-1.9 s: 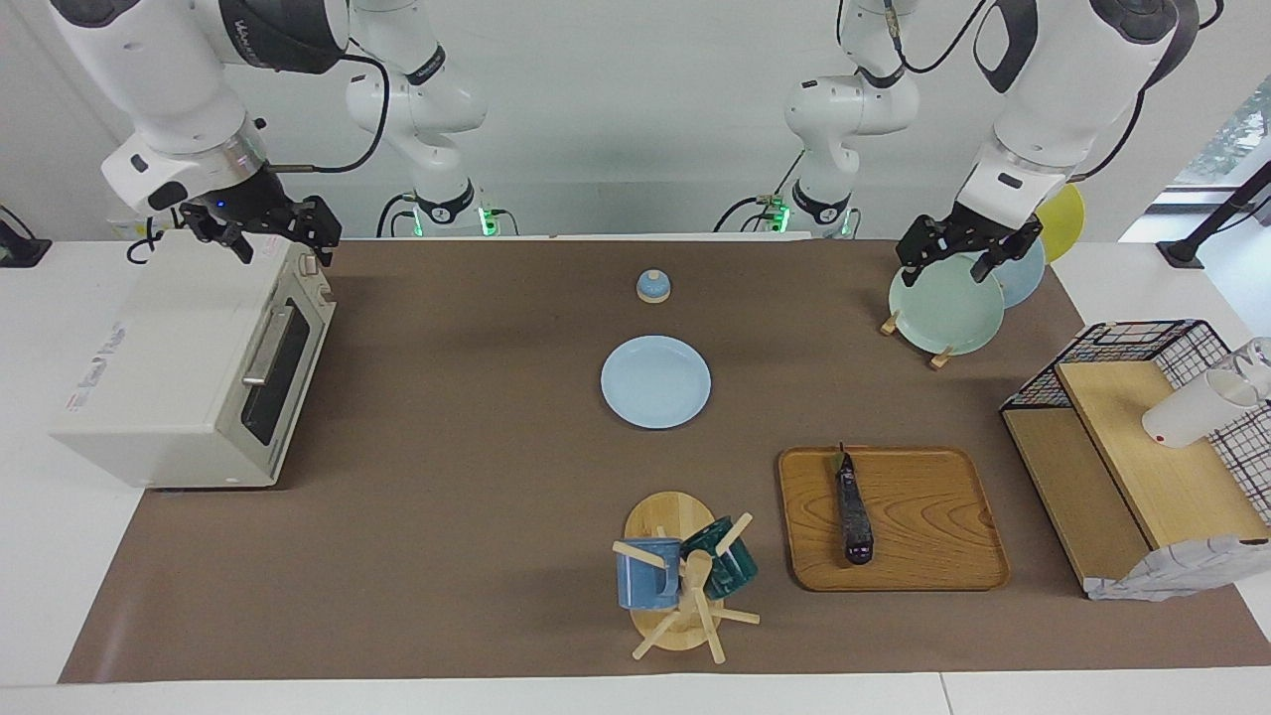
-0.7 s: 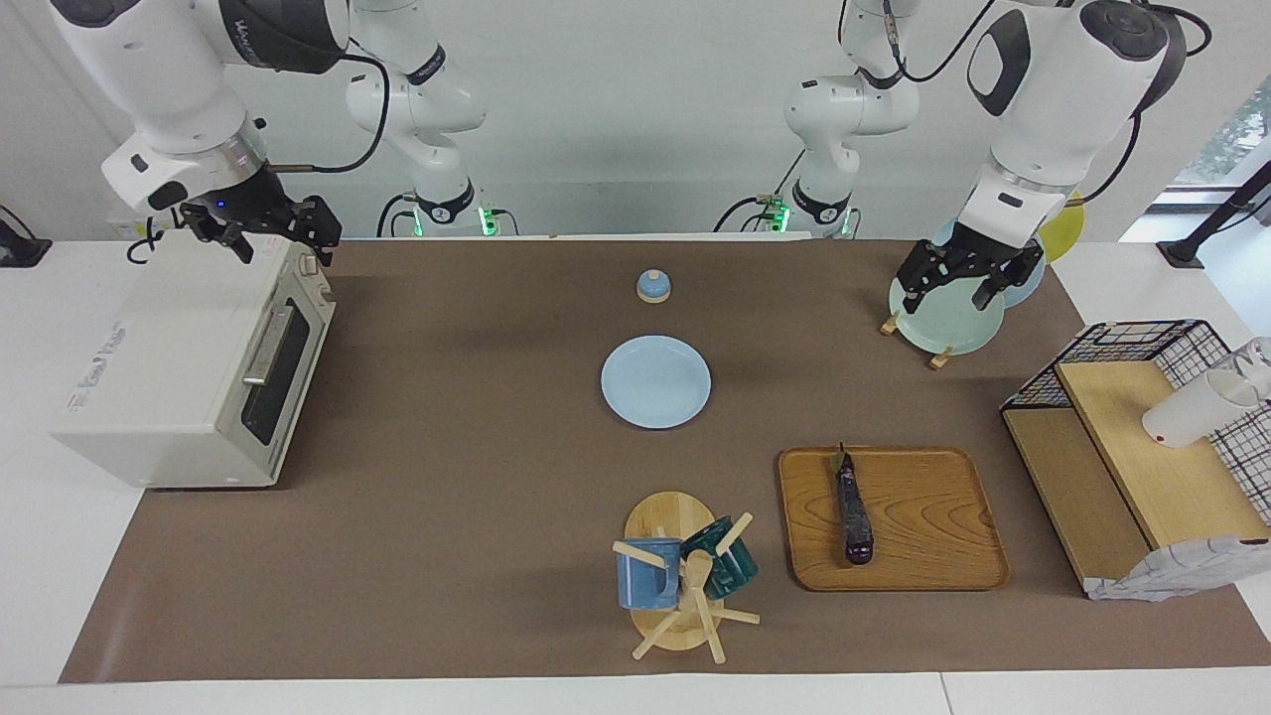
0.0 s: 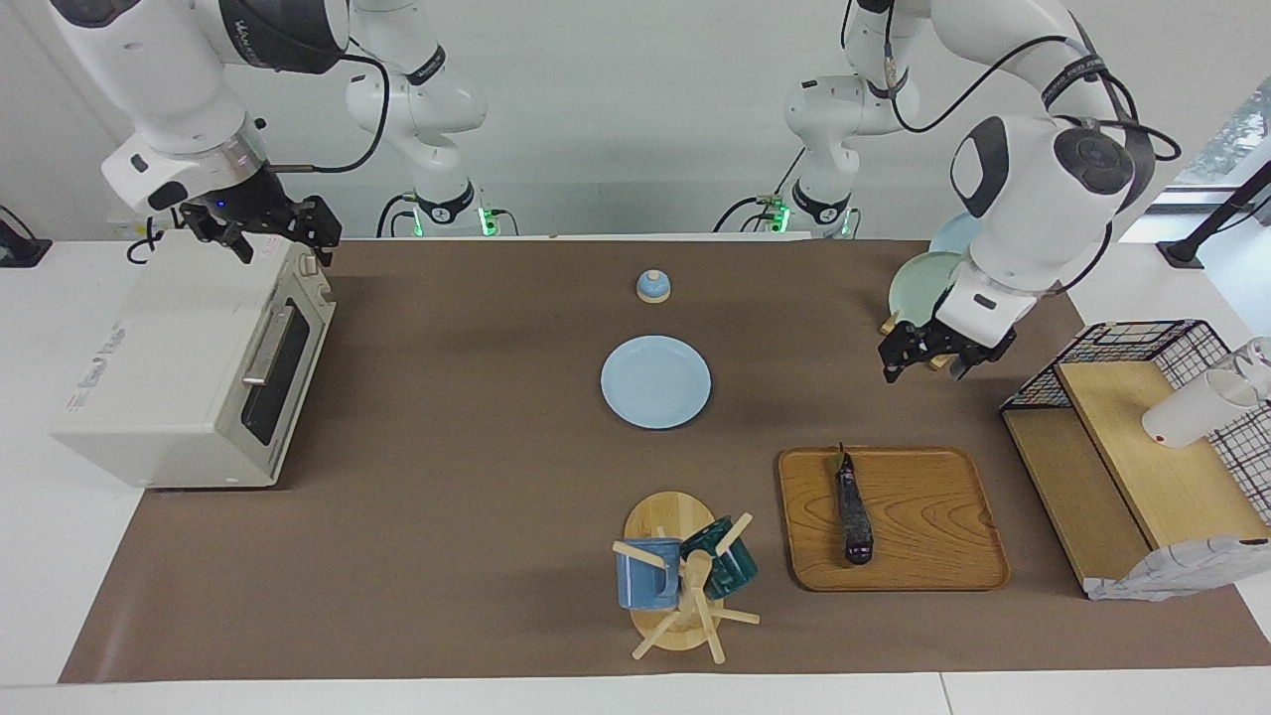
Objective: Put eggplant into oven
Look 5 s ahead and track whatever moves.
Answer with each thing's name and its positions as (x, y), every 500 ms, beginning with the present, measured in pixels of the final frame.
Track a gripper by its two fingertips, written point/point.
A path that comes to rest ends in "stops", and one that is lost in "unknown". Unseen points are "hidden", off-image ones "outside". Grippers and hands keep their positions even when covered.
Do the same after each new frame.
dark purple eggplant: (854, 510) (854, 510) (854, 510) (854, 511) (852, 514) (871, 490) (782, 374) (673, 360) (663, 368) (662, 375) (657, 381)
oven door with glass window: (282, 371) (282, 371) (282, 371) (282, 371) (282, 371) (282, 371) (287, 374) (317, 384) (338, 397) stops
robot's left gripper: (874, 422)/(934, 420) (833, 484)/(889, 487) (829, 498)/(886, 505) (831, 497)/(874, 504) (845, 500)/(863, 503) (868, 460)/(887, 463) (779, 354)/(797, 357) (669, 350)/(686, 352) (657, 361)/(673, 364) (653, 364)/(677, 368) (677, 368)/(732, 371)
robot's right gripper: (251, 258)/(325, 261) (248, 272)/(316, 275) (284, 300)/(291, 301) (288, 327)/(288, 327) (277, 337)/(278, 337) (272, 338)/(273, 338) (297, 343)/(298, 343) (362, 366)/(363, 366) (396, 391)/(397, 391) (402, 397)/(403, 397) (418, 406)/(419, 406)

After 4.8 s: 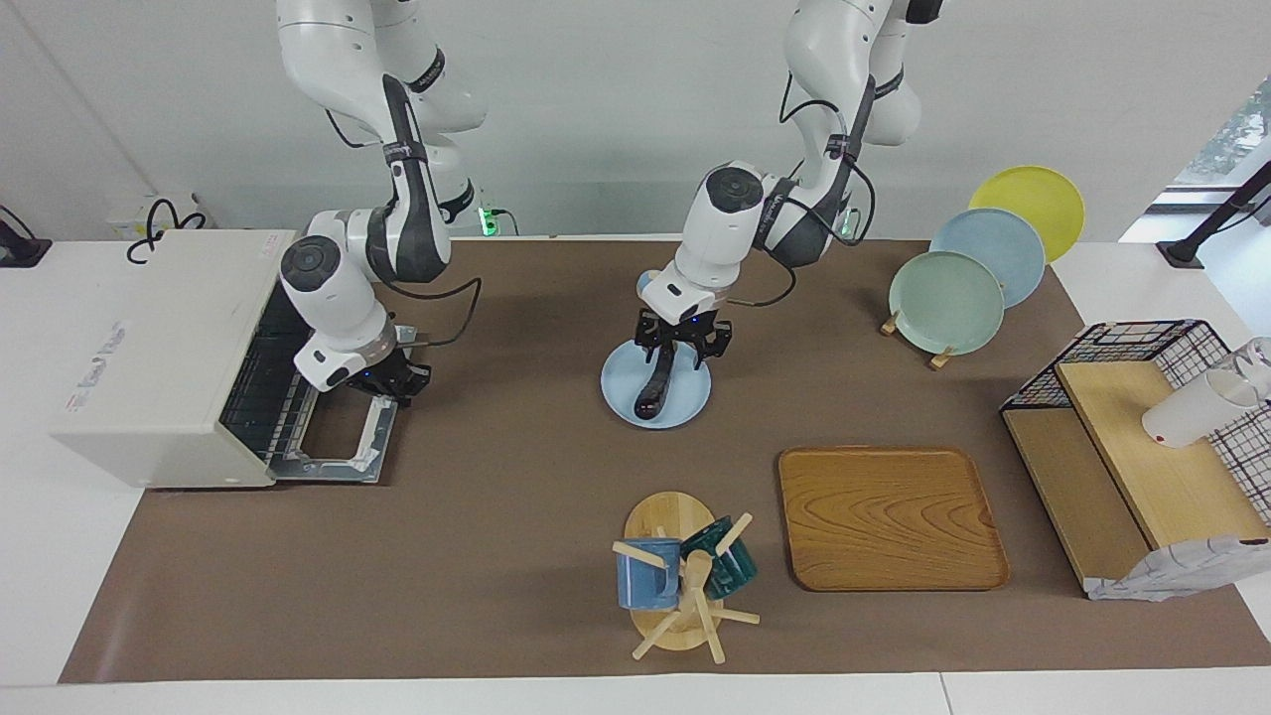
dark purple eggplant: (657, 381) (657, 381) (657, 381) (657, 381) (657, 381) (652, 380) (623, 375) (594, 370) (524, 388) (315, 396) (279, 394)
light blue plate: (655, 381) (655, 381) (655, 381) (655, 381) (655, 381) (651, 380) (629, 375) (606, 370) (536, 387) (334, 391) (299, 389)
robot's left gripper: (653, 364)/(704, 370) (756, 367)/(816, 371) (880, 348)/(944, 348) (924, 285)/(989, 284) (918, 283)/(983, 282) (930, 272)/(997, 270) stops
robot's right gripper: (406, 405)/(407, 405) (498, 397)/(498, 397) (658, 349)/(662, 350) (706, 362)/(727, 363) (696, 370)/(715, 371) (692, 368)/(711, 368) (697, 361)/(700, 361) (658, 360)/(659, 360) (526, 380)/(528, 380) (380, 374)/(381, 374) (348, 376)/(350, 376)

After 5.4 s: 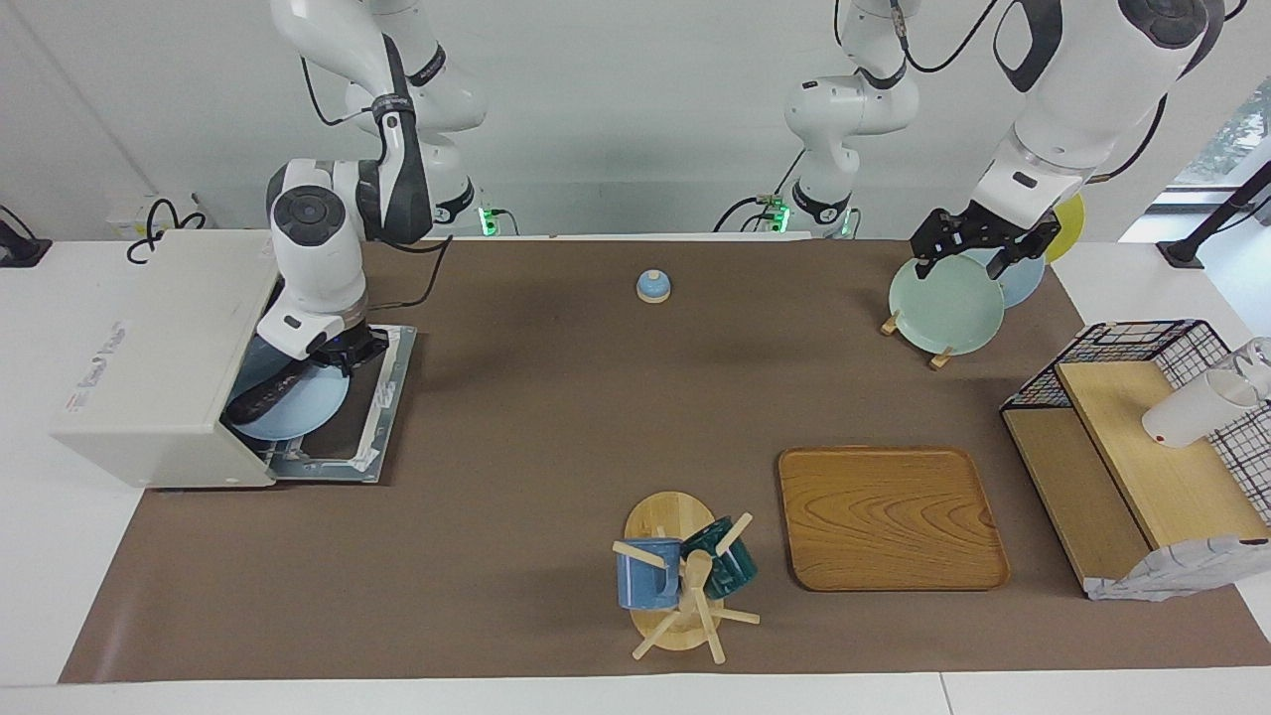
light blue plate: (288, 387) (290, 387) (290, 387) (290, 387) (289, 387) (284, 386) (260, 381) (228, 381) stops
oven door with glass window: (346, 401) (346, 401) (346, 401) (346, 401) (346, 401) (342, 398) (317, 384) (285, 373) stops
robot's right gripper: (346, 372)/(349, 372) (346, 362)/(362, 361) (427, 385)/(427, 385) (418, 407)/(419, 406) (402, 408)/(403, 408) (401, 406)/(401, 406) (355, 388)/(356, 387) (274, 362)/(275, 362) (262, 354)/(263, 354) (255, 300)/(256, 300) (264, 285)/(287, 283)

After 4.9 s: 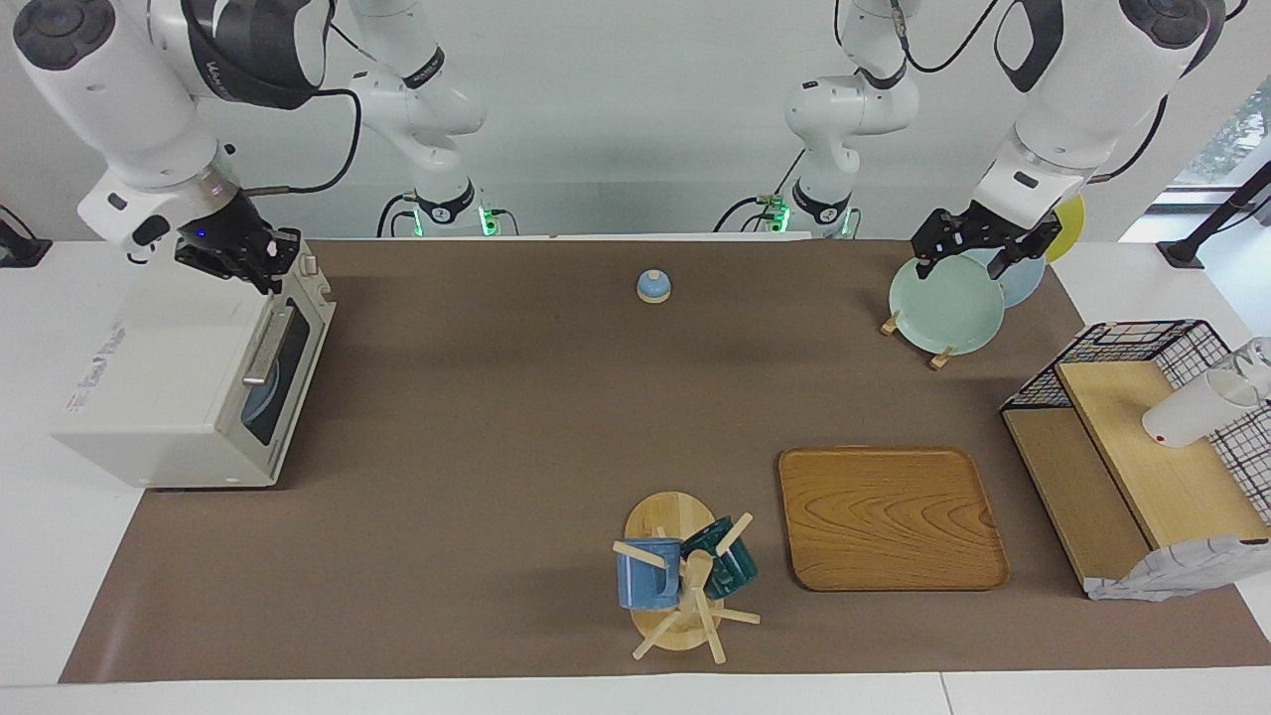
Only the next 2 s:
robot's right gripper: (267, 289)/(276, 288) (253, 273)/(316, 272) (255, 249)/(329, 250) (249, 251)/(322, 253) (235, 251)/(308, 253)

